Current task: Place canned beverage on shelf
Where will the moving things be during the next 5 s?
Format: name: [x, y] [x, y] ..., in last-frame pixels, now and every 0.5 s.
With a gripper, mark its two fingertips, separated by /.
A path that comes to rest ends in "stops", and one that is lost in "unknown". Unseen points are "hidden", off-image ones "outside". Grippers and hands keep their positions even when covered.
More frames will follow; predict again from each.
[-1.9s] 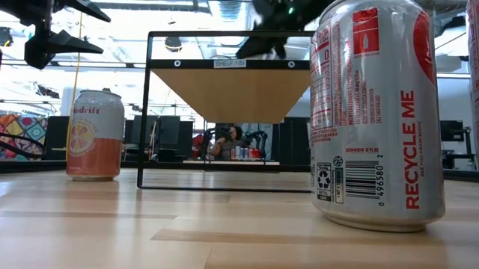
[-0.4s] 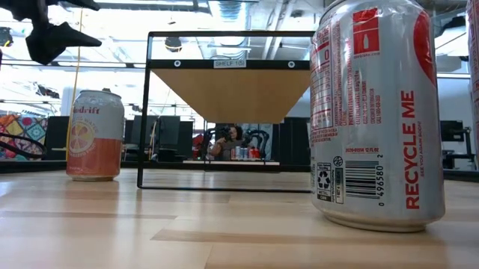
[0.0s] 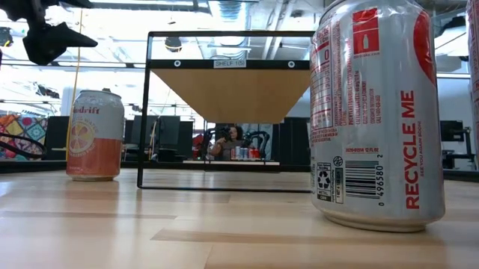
silver Diet Coke can: [478, 113] [478, 113] [478, 114] [478, 114] [478, 113] [478, 52] [400, 0] [296, 0] [319, 11] hidden hidden
silver Diet Coke can: [376, 114] [376, 114] [376, 114] [376, 114] [376, 114] [376, 114] [364, 114] stops
robot's left gripper: [96, 39]/[89, 3] [91, 43]/[83, 6] [90, 46]/[83, 10] [90, 46]/[83, 10] [91, 46]/[85, 10] [91, 47]/[85, 10] [92, 47]/[86, 11] [95, 47]/[90, 13] [96, 51]/[94, 20] [100, 51]/[100, 22] [99, 56]/[100, 29]
robot's right gripper: outside outside outside outside outside outside outside outside [317, 8]/[310, 18] [351, 77]/[338, 80] [332, 120]/[318, 123]

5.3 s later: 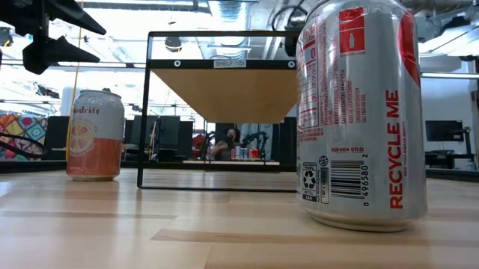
silver Diet Coke can: hidden hidden hidden [311, 0] hidden hidden hidden hidden hidden [291, 55] [285, 59]
robot's right gripper: [339, 134]/[324, 137] [351, 139]/[333, 144] [354, 119]/[341, 127] [329, 97]/[358, 106] [326, 126]/[357, 127] [328, 135]/[350, 136] [336, 135]/[348, 136] [335, 99]/[342, 104] [308, 52]/[314, 61] [291, 48]/[294, 57] [281, 52]/[281, 60]

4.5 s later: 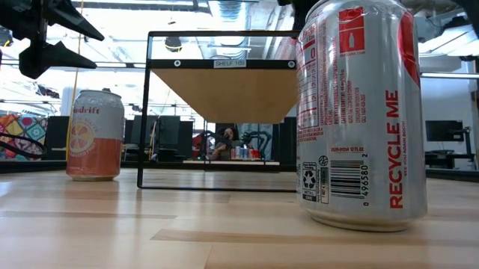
silver Diet Coke can: [291, 55] [285, 59] [280, 62] [279, 65] [280, 68] [280, 69] [280, 69] [272, 70] [263, 71] [259, 71] [255, 72]
robot's right gripper: [291, 48]/[294, 57] [281, 52]/[281, 60] [278, 61]/[276, 67] [279, 60]/[275, 67] [268, 57]/[266, 64] [282, 24]/[288, 32] [300, 51]/[302, 54] [294, 77]/[294, 77] [281, 93]/[281, 93] [275, 80]/[275, 80] [268, 77]/[268, 77]

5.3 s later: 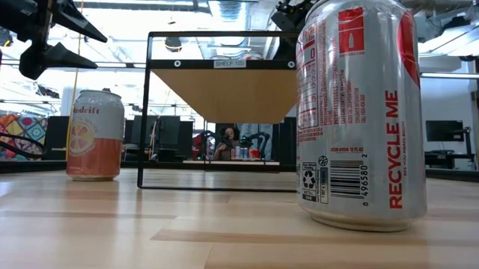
robot's left gripper: [100, 61]/[106, 36] [99, 61]/[105, 36] [99, 62]/[105, 36] [99, 62]/[105, 37] [99, 62]/[105, 37] [99, 62]/[105, 37] [99, 62]/[105, 37] [99, 63]/[104, 39] [91, 70]/[91, 45] [84, 73]/[82, 46] [84, 73]/[82, 46]
robot's right gripper: [268, 78]/[268, 78] [262, 74]/[262, 74] [262, 76]/[262, 76] [261, 73]/[261, 73] [259, 74]/[259, 74] [257, 74]/[257, 74] [319, 42]/[320, 43] outside outside outside outside/[312, 19]

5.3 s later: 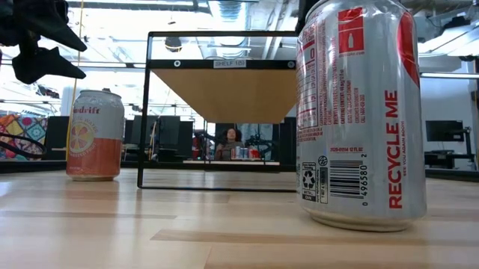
silver Diet Coke can: [361, 114] [361, 114] [360, 114] [382, 84] [358, 0] [335, 17] [312, 33] [289, 50] [287, 57] [284, 55] [279, 61]
robot's left gripper: [85, 73]/[83, 47] [85, 74]/[83, 47] [85, 74]/[83, 47] [84, 74]/[84, 47] [84, 74]/[84, 47] [86, 73]/[86, 47] [87, 75]/[88, 49] [87, 76]/[89, 51] [93, 72]/[97, 48] stops
robot's right gripper: outside/[306, 31] [405, 5]/[300, 64] [387, 33]/[323, 70] outside/[339, 31] outside outside [305, 22]/[291, 29] [294, 42]/[283, 47] [290, 49]/[281, 53] [289, 45]/[279, 51] [283, 56]/[271, 61]

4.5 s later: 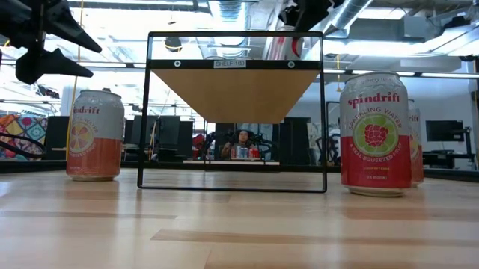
silver Diet Coke can: [284, 55] [279, 61] [279, 64] [281, 67] [283, 69] [283, 69] [283, 69] [276, 70] [271, 72] stops
robot's right gripper: [289, 45]/[279, 51] [283, 56]/[271, 61] [280, 54]/[267, 60] [277, 13]/[269, 22] [308, 19]/[306, 22] [294, 56]/[294, 56] [294, 80]/[294, 80] [291, 87]/[291, 87] [289, 86]/[289, 86] [278, 62]/[278, 62] [273, 75]/[273, 75]

